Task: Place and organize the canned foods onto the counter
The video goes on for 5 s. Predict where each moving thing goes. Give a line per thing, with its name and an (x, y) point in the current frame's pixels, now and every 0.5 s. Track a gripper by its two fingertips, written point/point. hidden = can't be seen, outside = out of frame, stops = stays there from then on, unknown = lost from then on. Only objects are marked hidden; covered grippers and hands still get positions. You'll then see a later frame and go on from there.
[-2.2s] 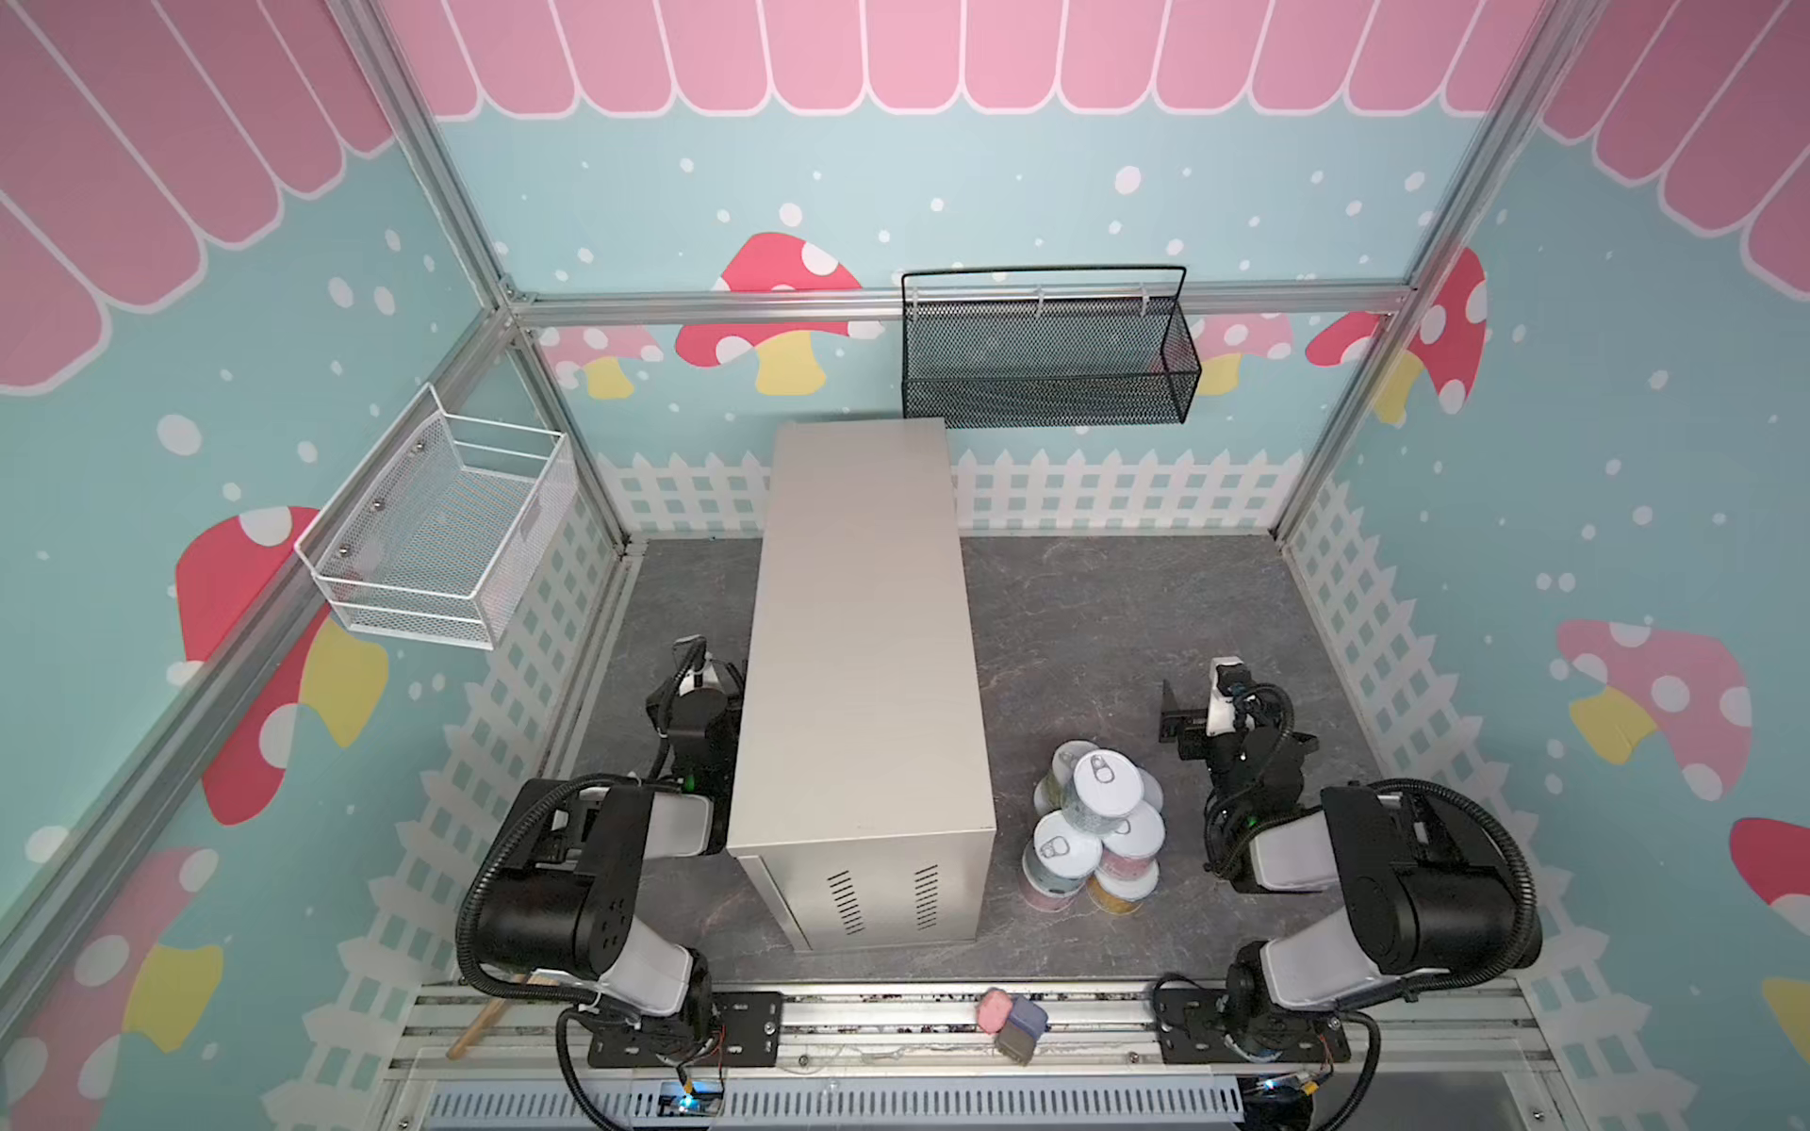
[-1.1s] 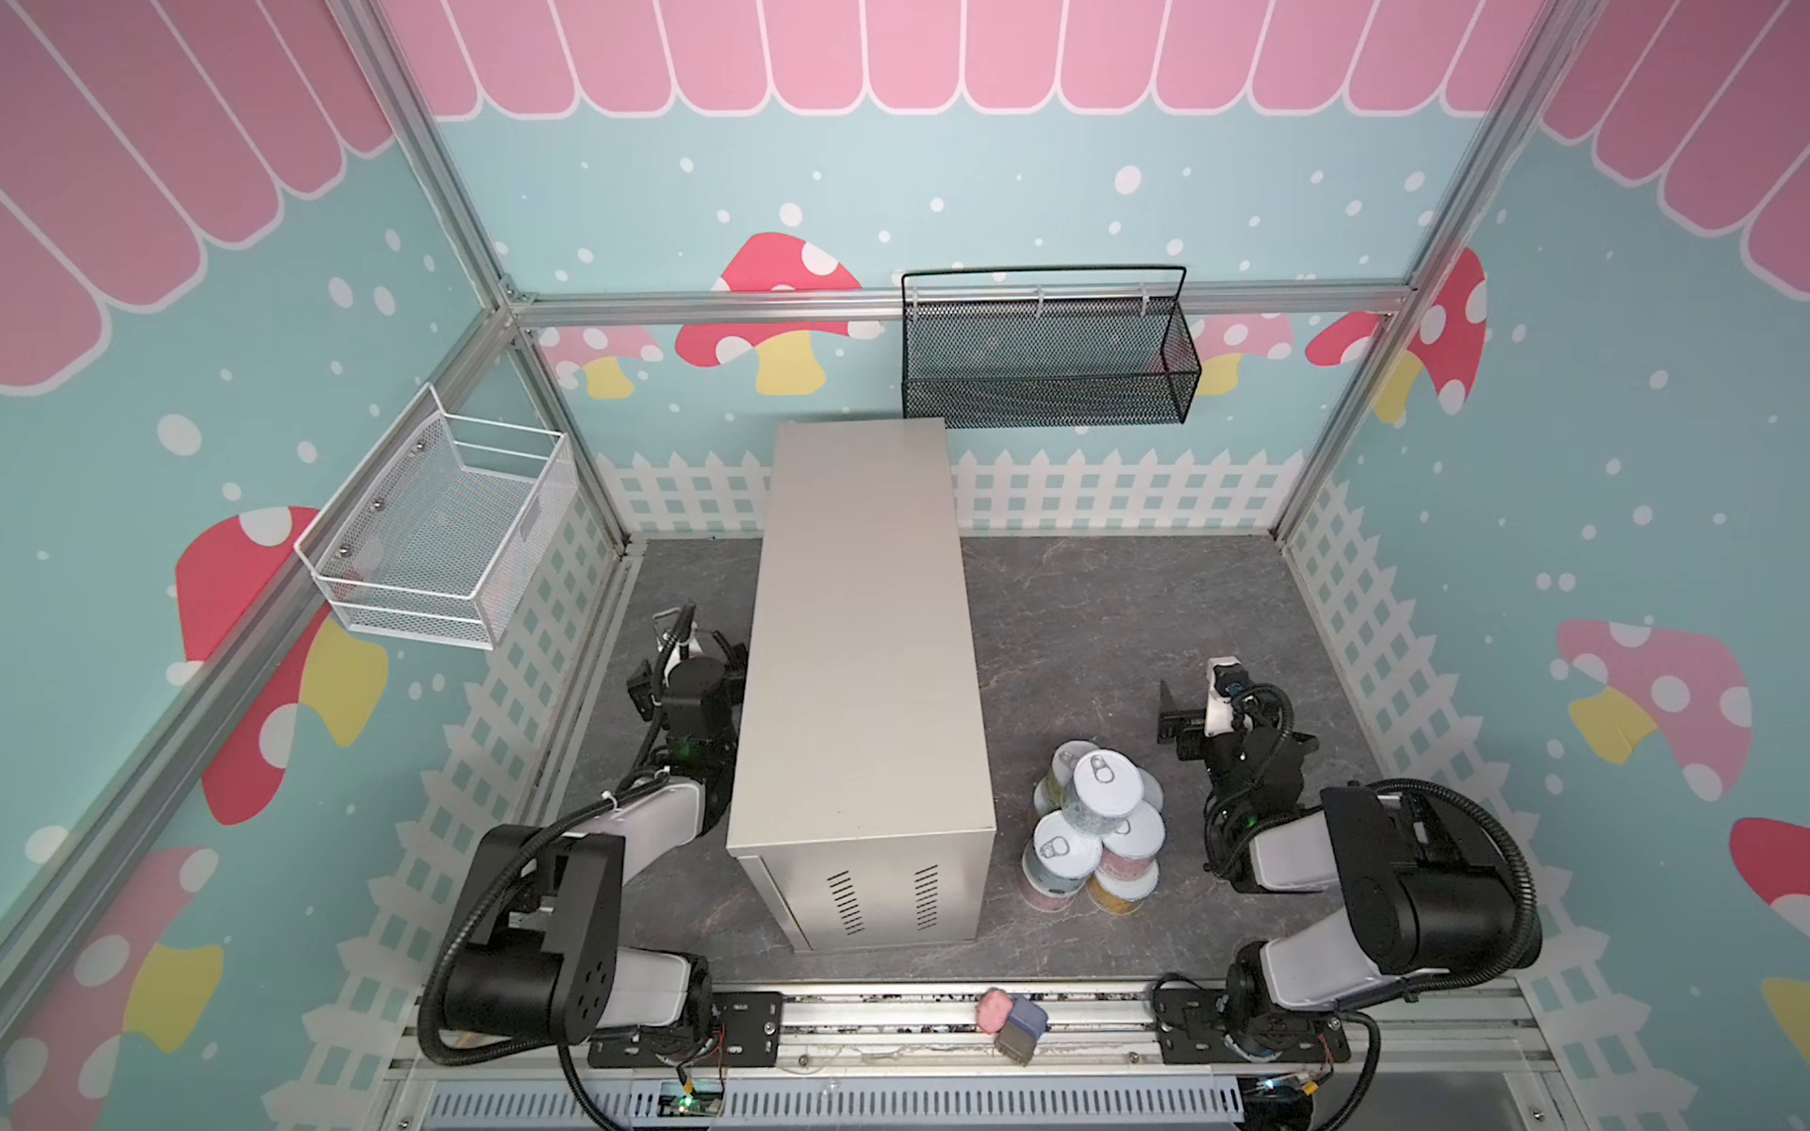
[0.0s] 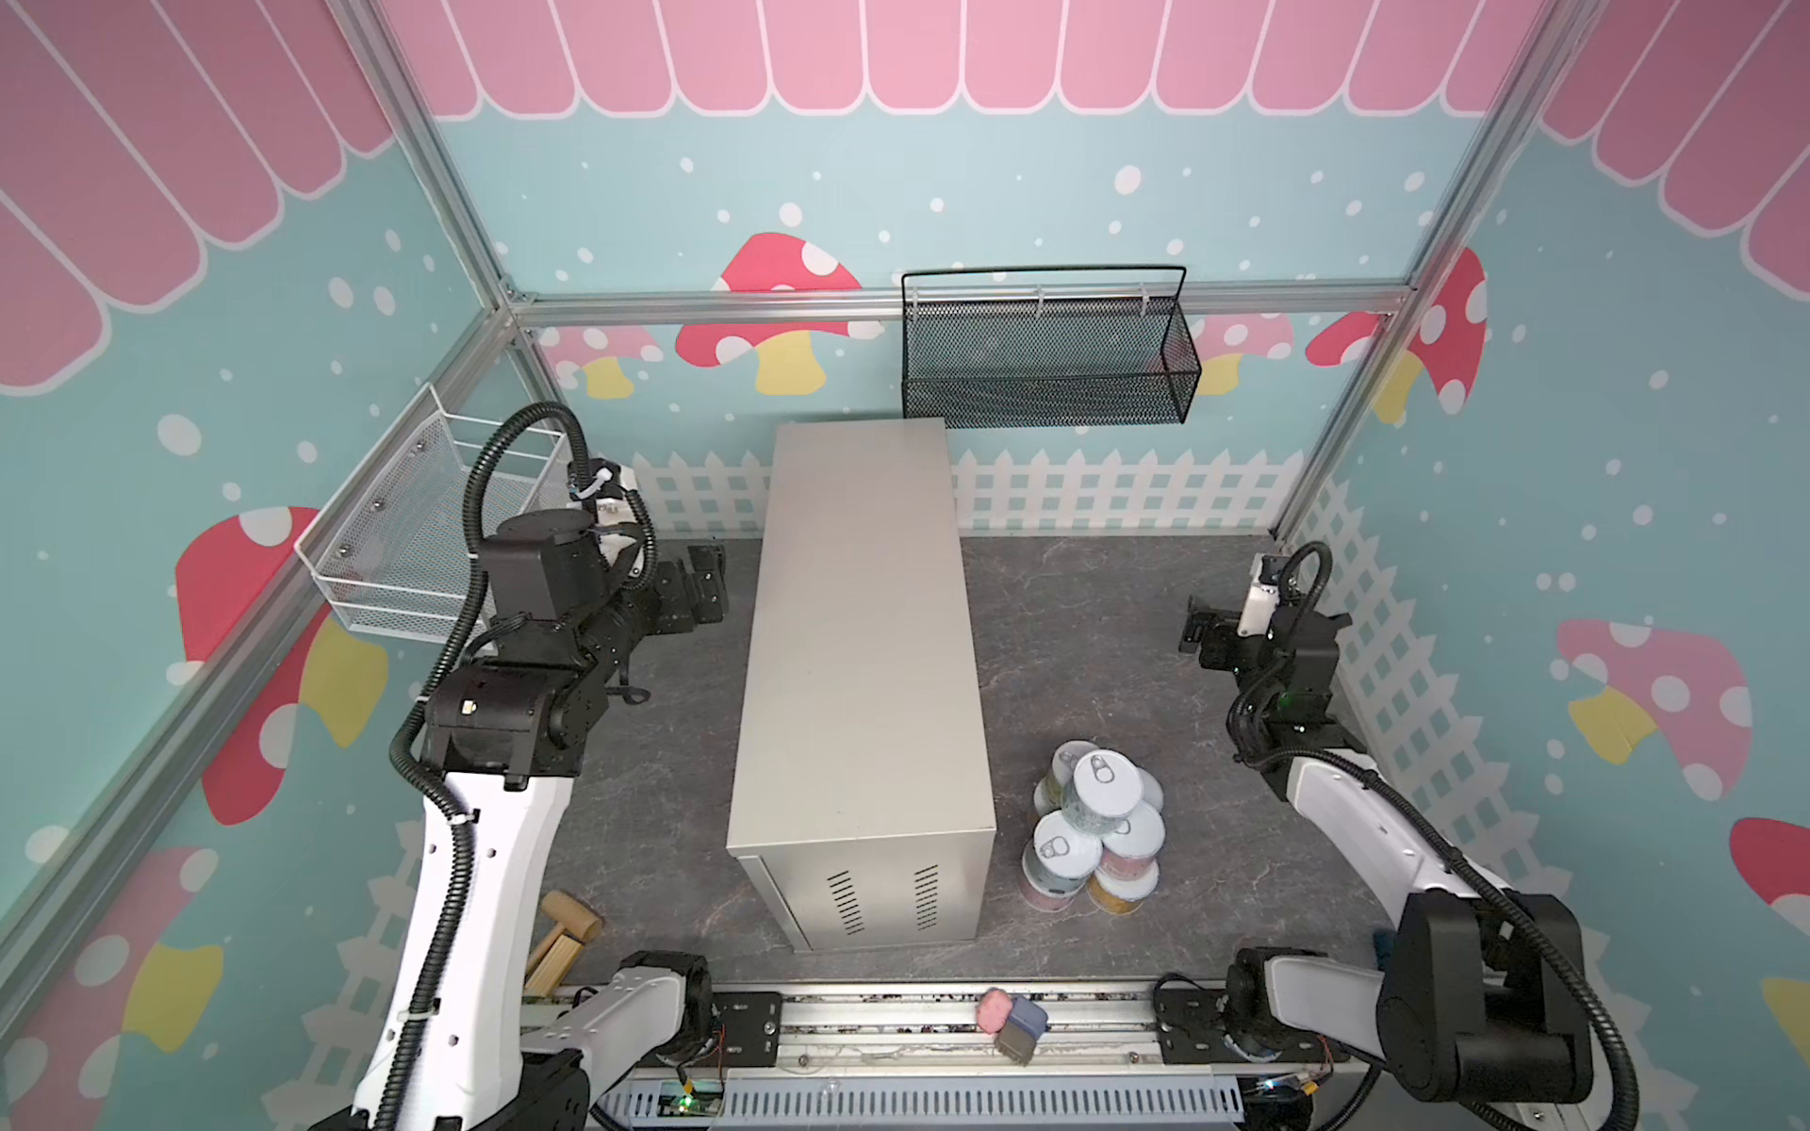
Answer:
light blue can: (1103, 792) (1103, 792) (1103, 792) (1105, 791) (1088, 729) (1016, 604) (923, 574) (878, 595) stops
robot's left gripper: (624, 559)/(719, 551) (707, 569)/(783, 576) (714, 581)/(787, 592) (718, 581)/(790, 593) (729, 581)/(798, 592) (759, 582)/(821, 613) (757, 599)/(823, 635) (751, 592)/(819, 627) (750, 590)/(822, 622) (791, 591)/(863, 634) (850, 583)/(901, 613)
robot's right gripper: (1191, 598)/(1268, 606) (1131, 652)/(1205, 647) (1061, 770)/(1132, 748) (1070, 801)/(1129, 783) (1076, 770)/(1134, 749) (1000, 584)/(1058, 540) (903, 605)/(941, 550) (865, 630)/(899, 572) (846, 623)/(884, 561) (888, 609)/(942, 529) (1062, 655)/(1136, 578)

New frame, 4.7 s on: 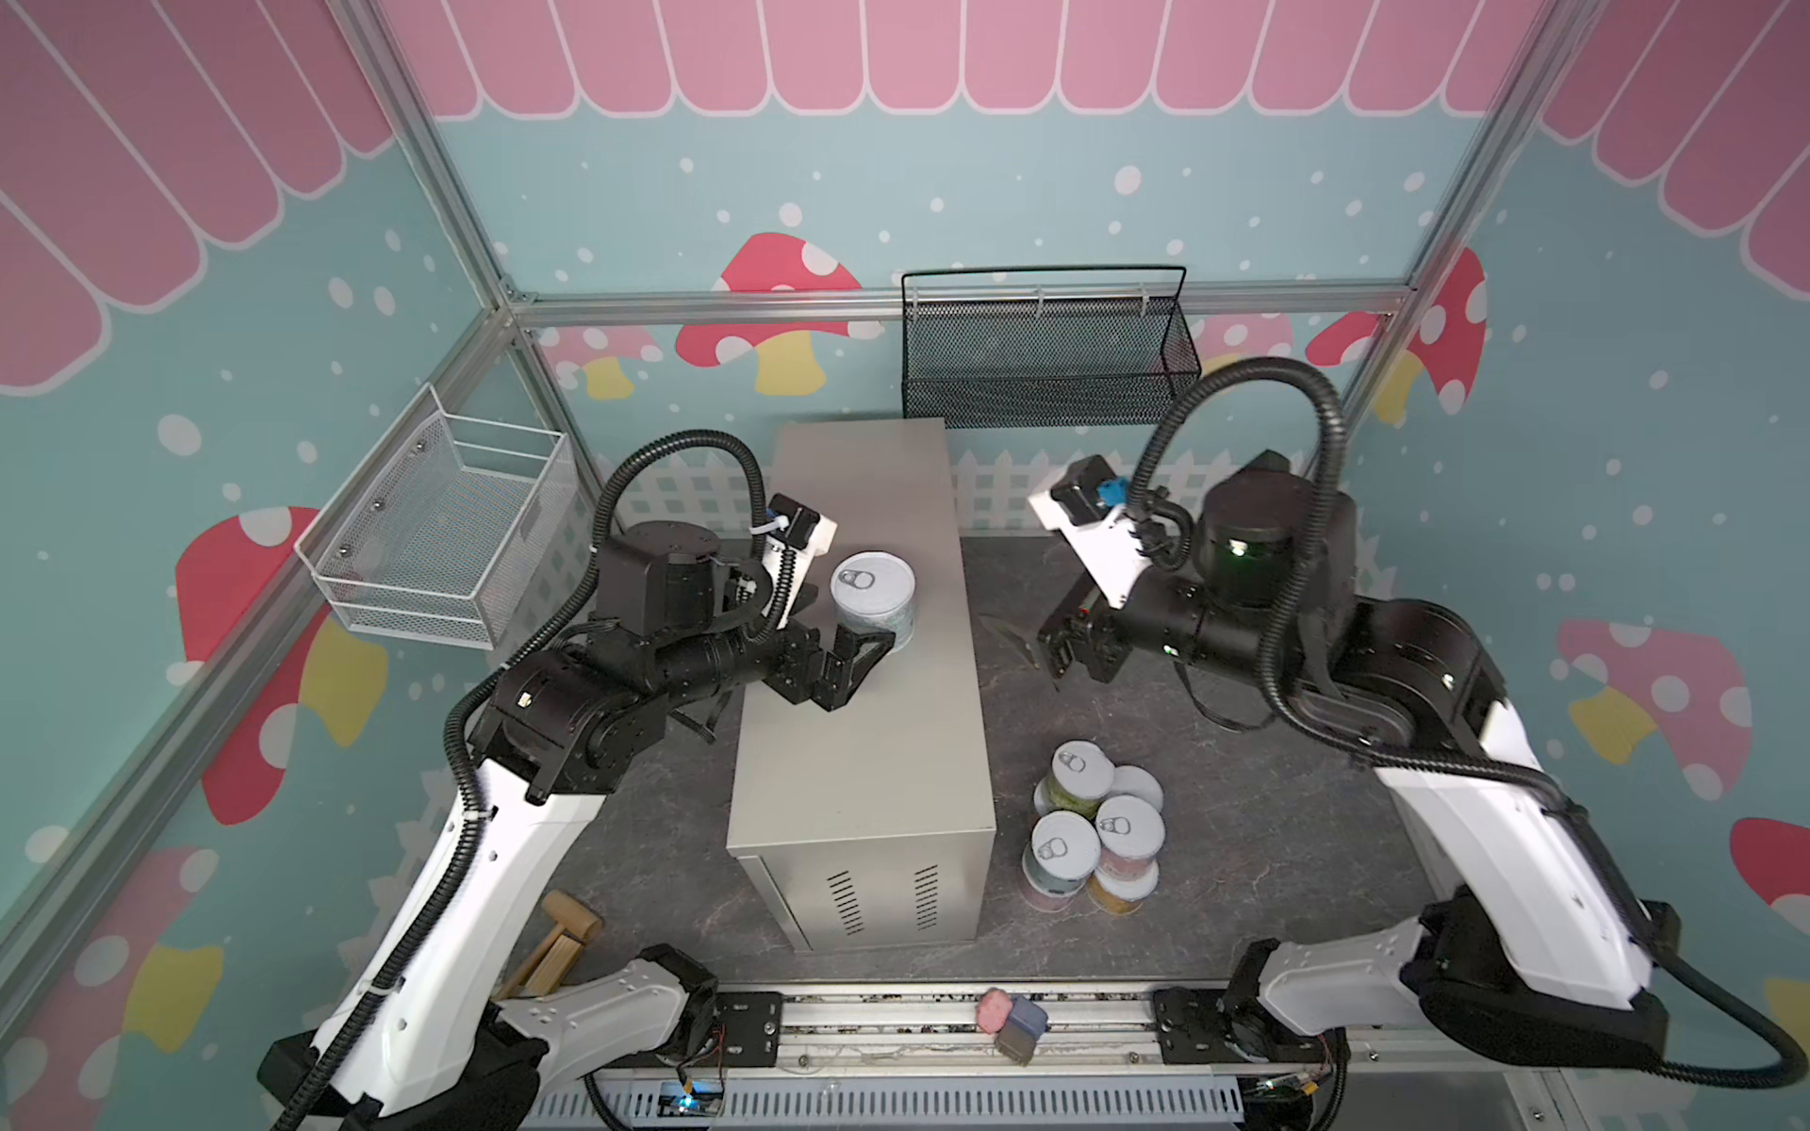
light blue can: (874, 599) (883, 580) (891, 565) (884, 539) (853, 487) (834, 455) (827, 443) stops
robot's left gripper: (816, 593)/(889, 639) (852, 577)/(901, 605) (852, 544)/(916, 577) (858, 523)/(916, 552) (820, 469)/(876, 489) (807, 422)/(862, 437) (786, 416)/(842, 430) (784, 416)/(839, 429) (756, 413)/(839, 432) (715, 515)/(804, 532) (757, 590)/(831, 618)
robot's right gripper: (982, 614)/(1049, 531) (1060, 684)/(1130, 607) (1037, 712)/(1097, 631) (1028, 718)/(1086, 637) (1020, 742)/(1074, 662) (1030, 764)/(1085, 688) (1031, 758)/(1090, 688) (1032, 748)/(1098, 692) (1031, 742)/(1101, 696) (1063, 763)/(1139, 733) (1060, 758)/(1130, 729)

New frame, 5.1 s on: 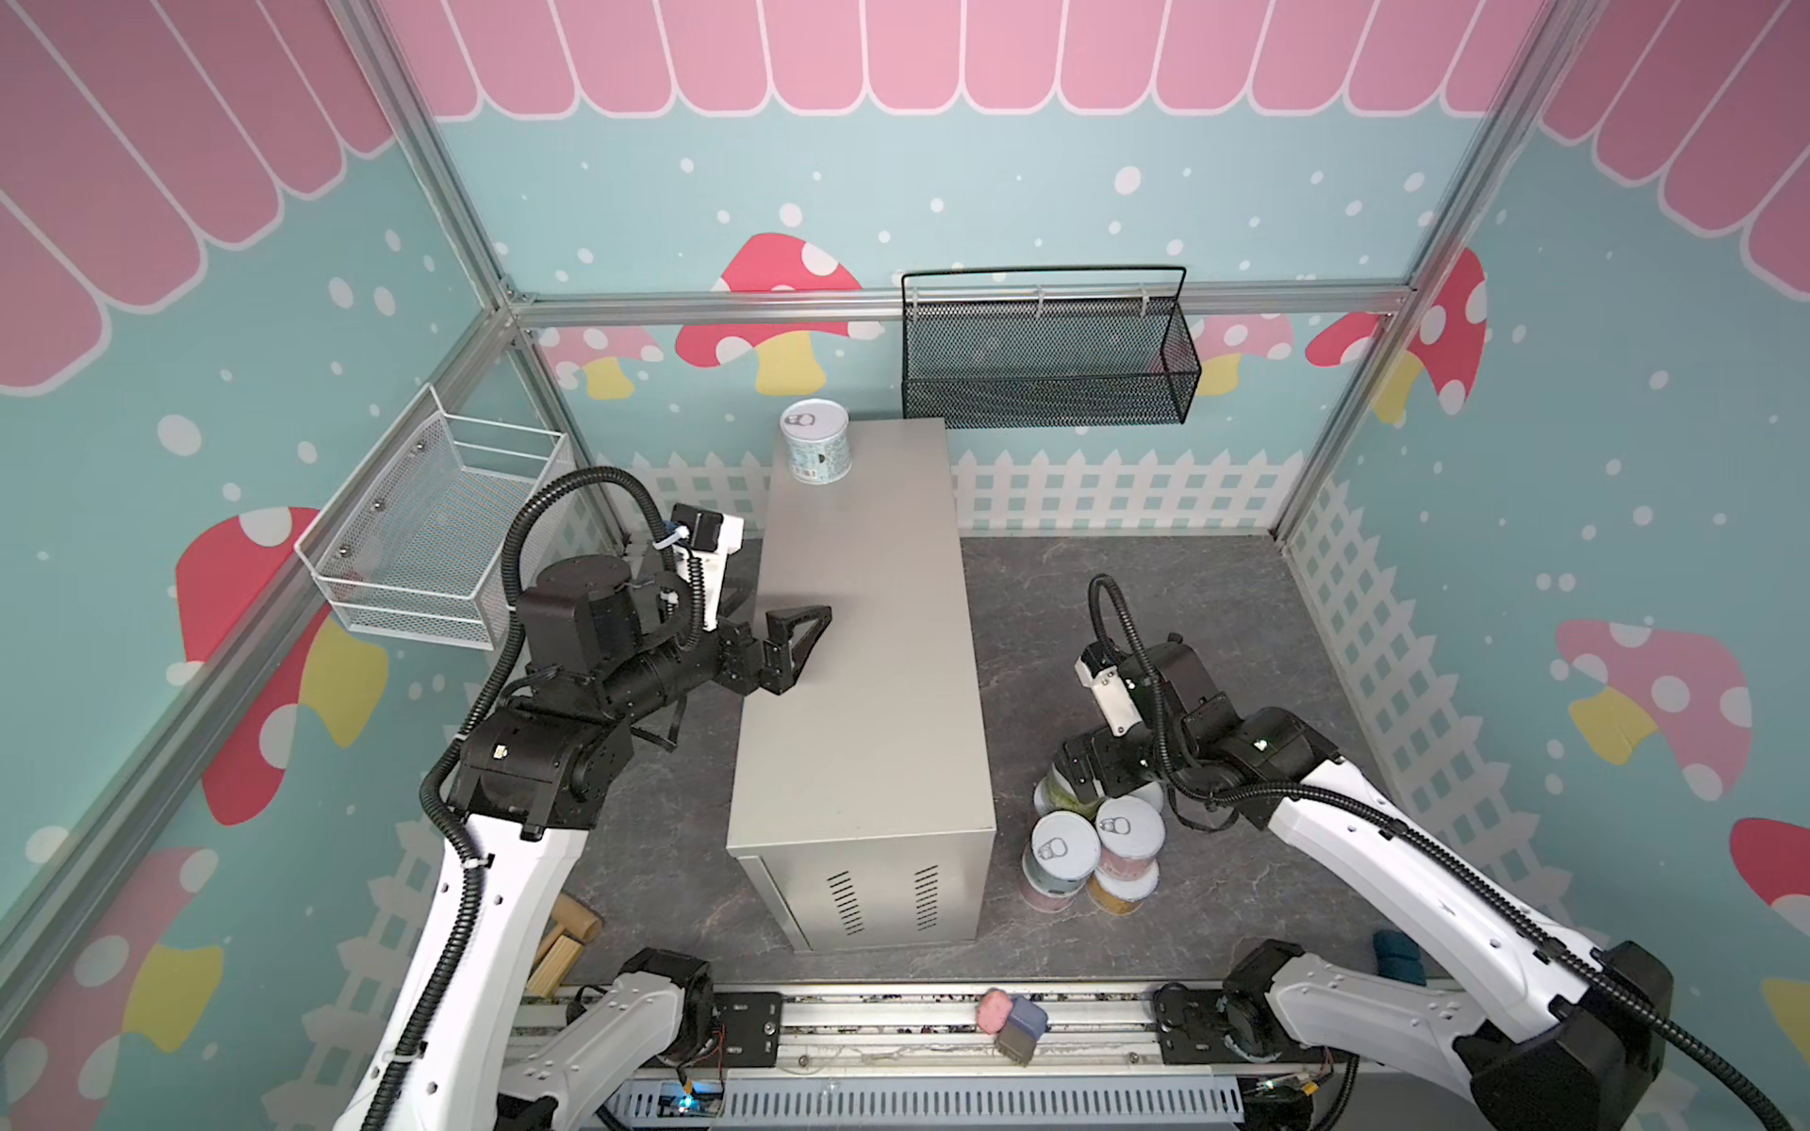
yellow-green can: (1077, 783) (1077, 783) (1077, 783) (1080, 773) (1082, 690) (1041, 592) (946, 556) (902, 538) (887, 499) (887, 461) (892, 460)
robot's left gripper: (754, 585)/(827, 613) (754, 575)/(822, 603) (748, 568)/(814, 593) (748, 567)/(813, 591) (743, 563)/(805, 585) (740, 559)/(800, 579) (761, 553)/(827, 582) (753, 555)/(824, 585) (763, 596)/(834, 632) stops
robot's right gripper: (1056, 761)/(1124, 731) (1049, 778)/(1114, 752) (1049, 777)/(1105, 756) (1054, 773)/(1103, 755) (1063, 686)/(1117, 664) (1041, 573)/(1091, 530) (913, 560)/(951, 512) (872, 543)/(911, 496) (858, 484)/(906, 447) (859, 485)/(917, 445) (875, 487)/(934, 448)

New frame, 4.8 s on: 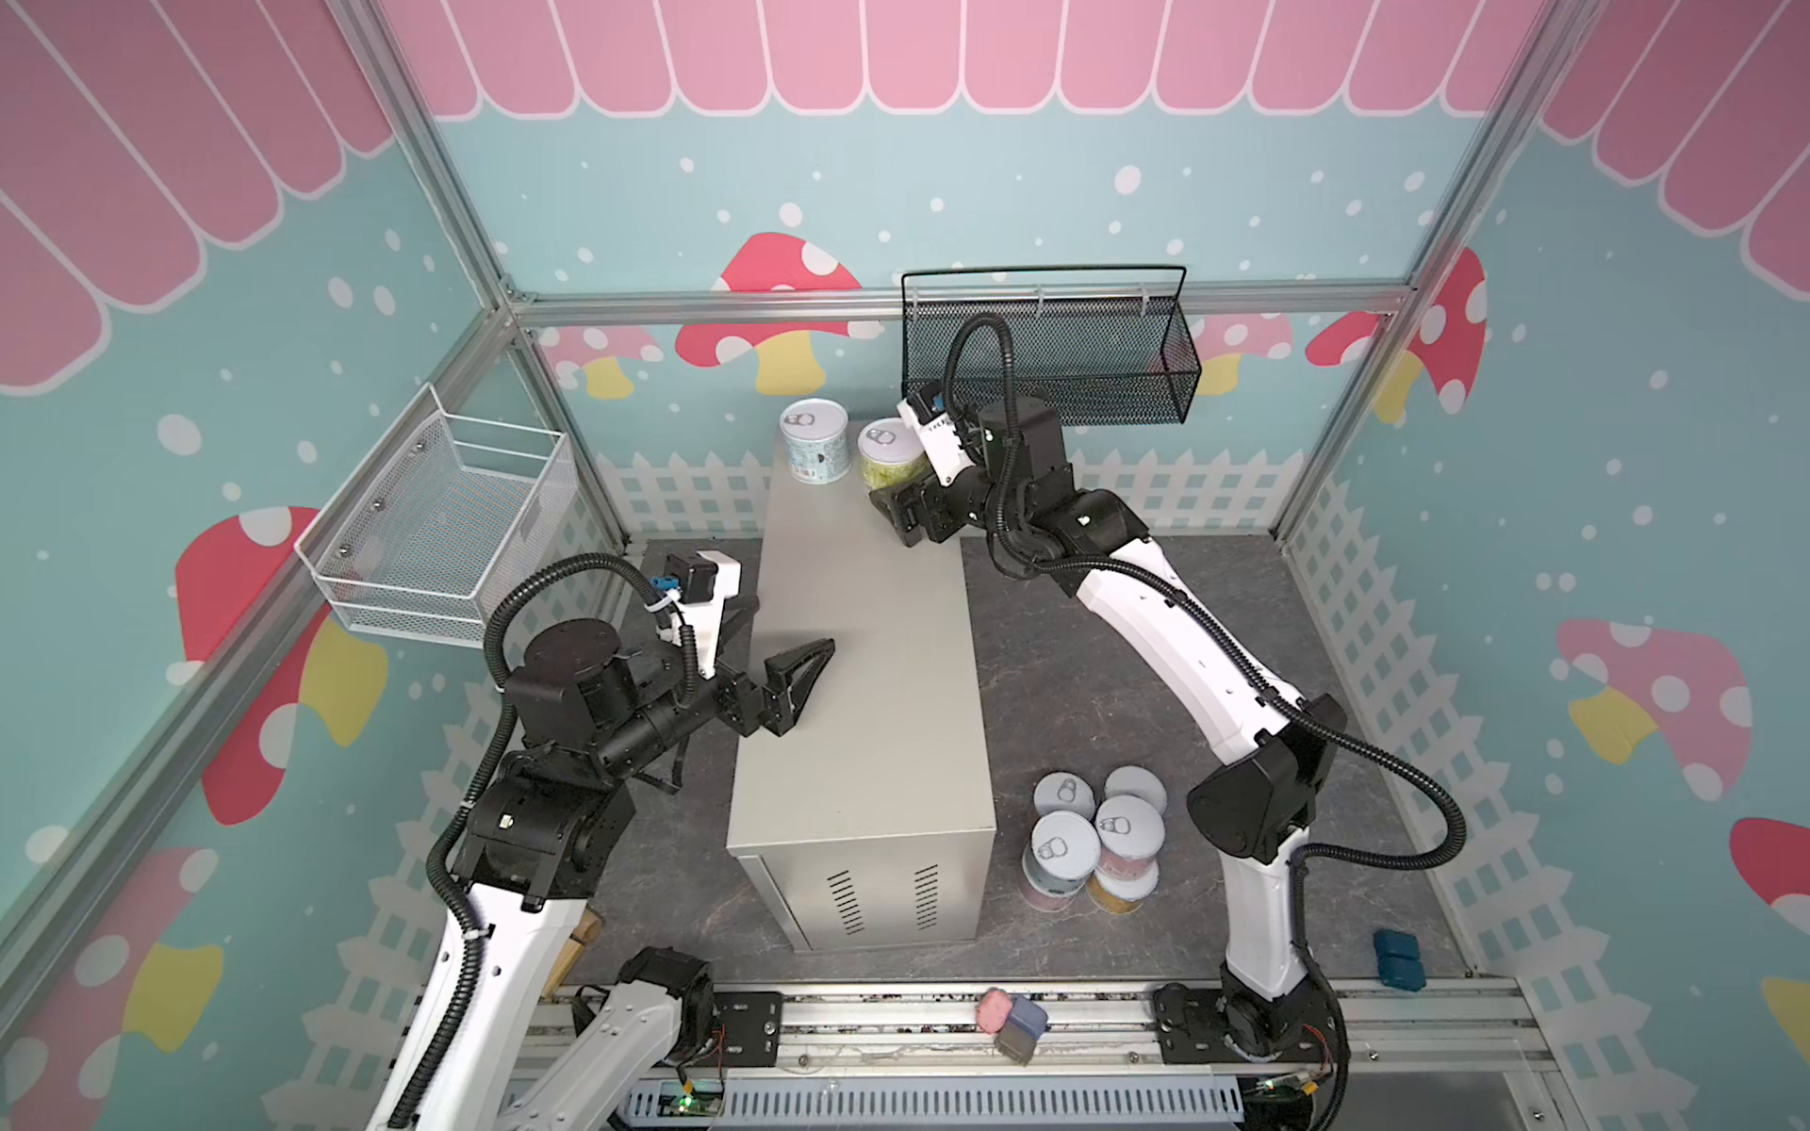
pink can: (1126, 837) (1126, 837) (1126, 837) (1126, 837) (1126, 837) (1126, 837) (1126, 837) (1126, 837) (1126, 837) (1126, 837) (1119, 773)
robot's left gripper: (759, 603)/(830, 645) (760, 603)/(831, 646) (763, 603)/(833, 647) (763, 604)/(834, 647) (764, 603)/(834, 646) (768, 601)/(837, 643) (854, 578)/(913, 652) (959, 652)/(1020, 739) (937, 647)/(1004, 733) (943, 640)/(1010, 726) (947, 637)/(1015, 723)
robot's right gripper: (873, 495)/(933, 454) (879, 473)/(930, 442) (877, 454)/(921, 428) (874, 467)/(933, 435) (1011, 511)/(1096, 484) (1110, 725)/(1194, 716) (1111, 793)/(1193, 791) (1096, 801)/(1175, 801) (1086, 808)/(1163, 808) (1097, 823)/(1170, 823) (1107, 832)/(1168, 831)

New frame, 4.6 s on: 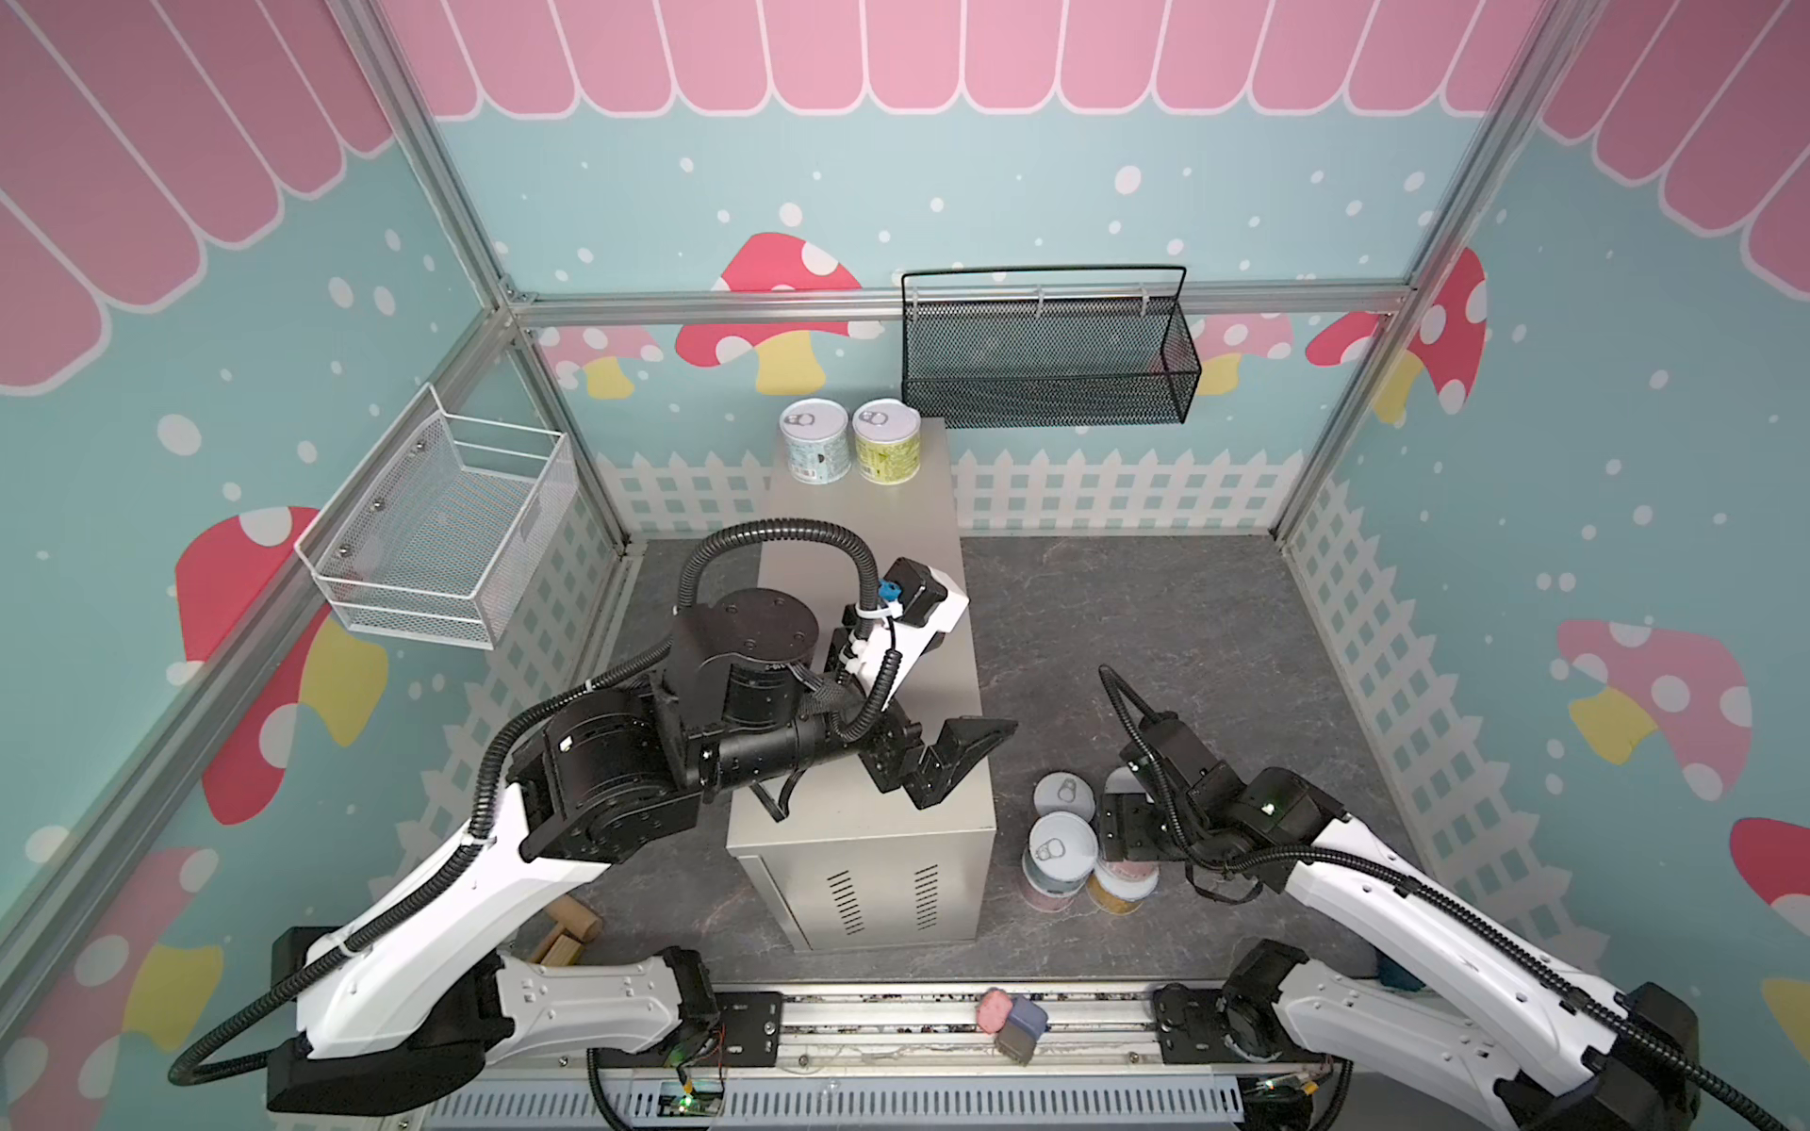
pink can: (1126, 837) (1117, 757) (1109, 677) (1065, 595) (951, 605) (882, 621) (883, 616) (886, 612) (888, 611) (882, 605) (856, 586)
robot's left gripper: (943, 639)/(1010, 725) (948, 637)/(1016, 723) (934, 642)/(1001, 731) (841, 653)/(912, 742) (779, 660)/(858, 742) (755, 643)/(842, 717) (760, 624)/(853, 690) (819, 593)/(912, 646) (838, 588)/(923, 629) (840, 588)/(916, 623) (811, 573)/(878, 595)
robot's right gripper: (1099, 827)/(1170, 826) (1111, 832)/(1172, 831) (1093, 712)/(1157, 699) (1050, 603)/(1107, 564) (935, 629)/(969, 571) (853, 640)/(887, 576) (869, 598)/(924, 520) (1016, 642)/(1090, 572) (1024, 719)/(1085, 646) (1011, 720)/(1070, 644) (1003, 730)/(1057, 651)

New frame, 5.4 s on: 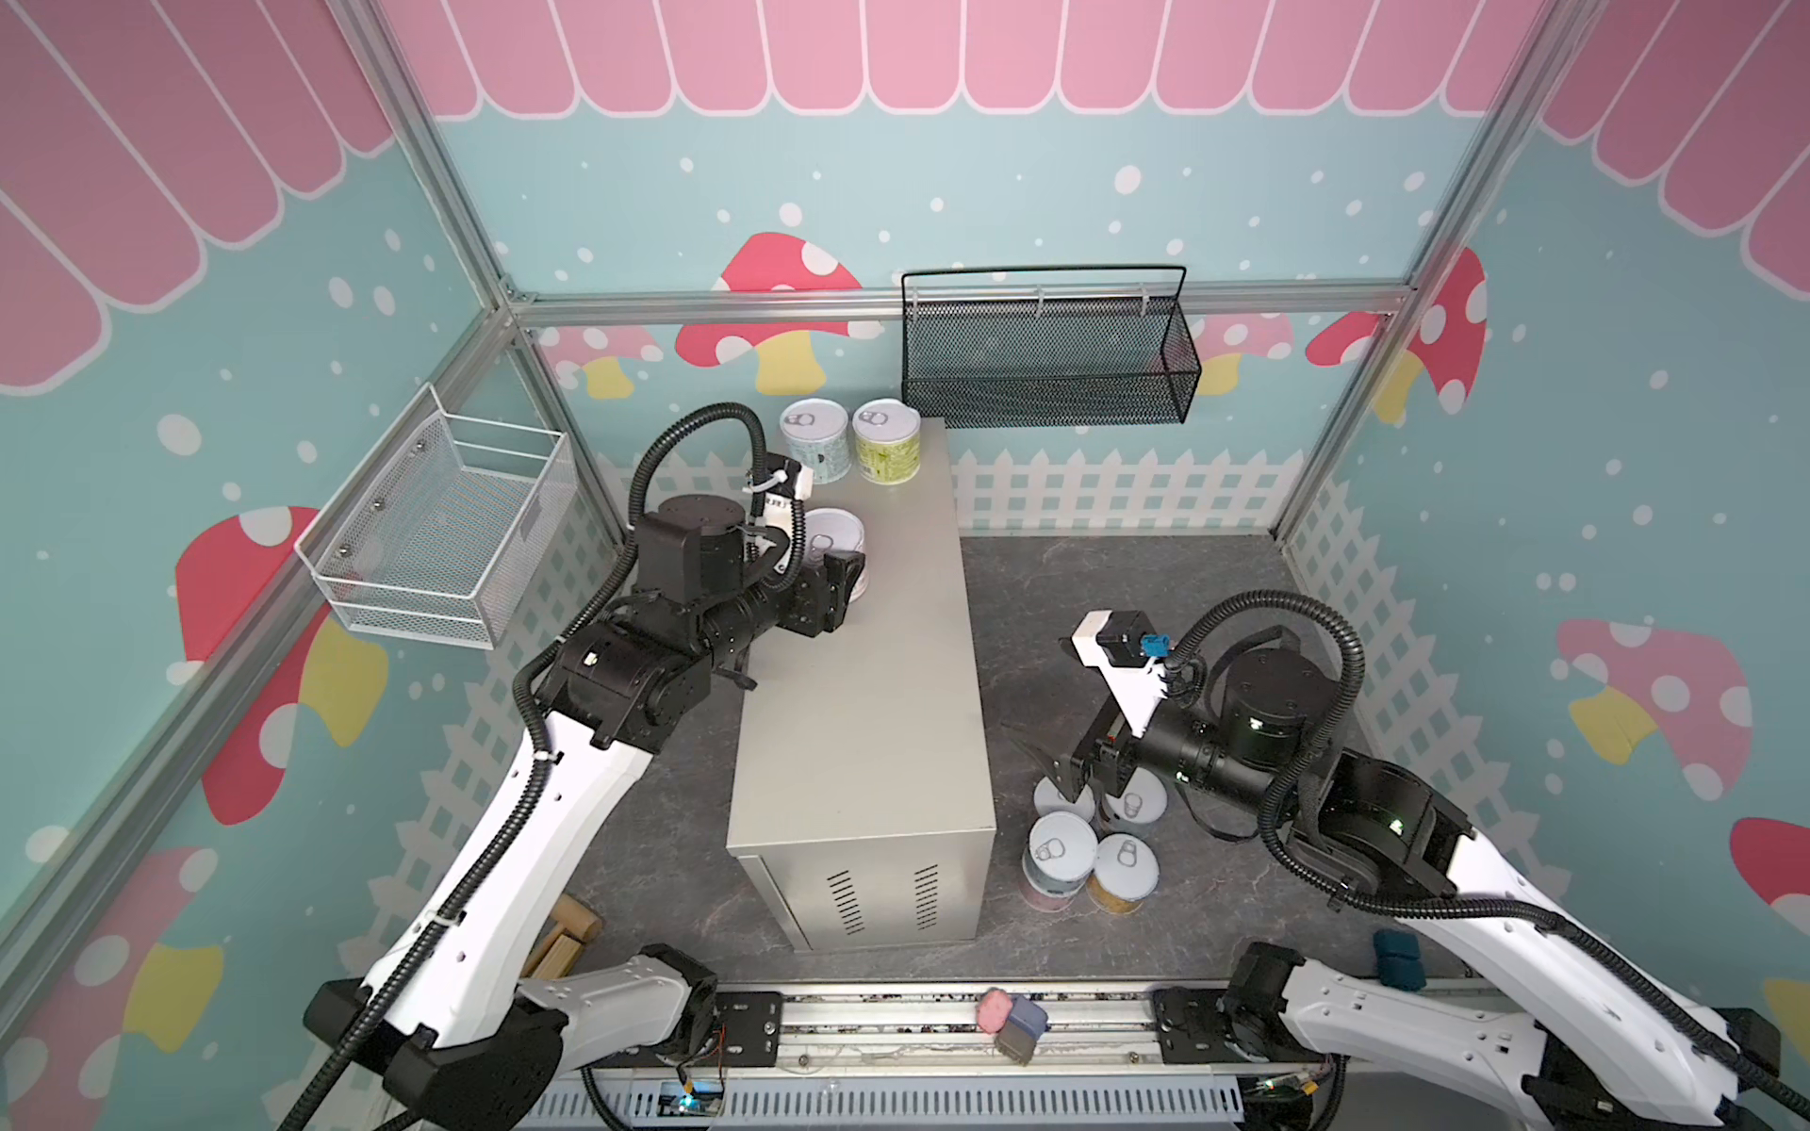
pink can: (832, 554) (827, 531) (823, 515) (823, 514) (821, 512) (812, 506) stops
robot's left gripper: (796, 540)/(858, 559) (794, 499)/(856, 514) (769, 499)/(851, 521) (777, 517)/(854, 538) (776, 513)/(849, 531) (769, 511)/(834, 526) stops
robot's right gripper: (1003, 725)/(1057, 647) (999, 718)/(1053, 641) (985, 684)/(1046, 613) (978, 693)/(1034, 623) stops

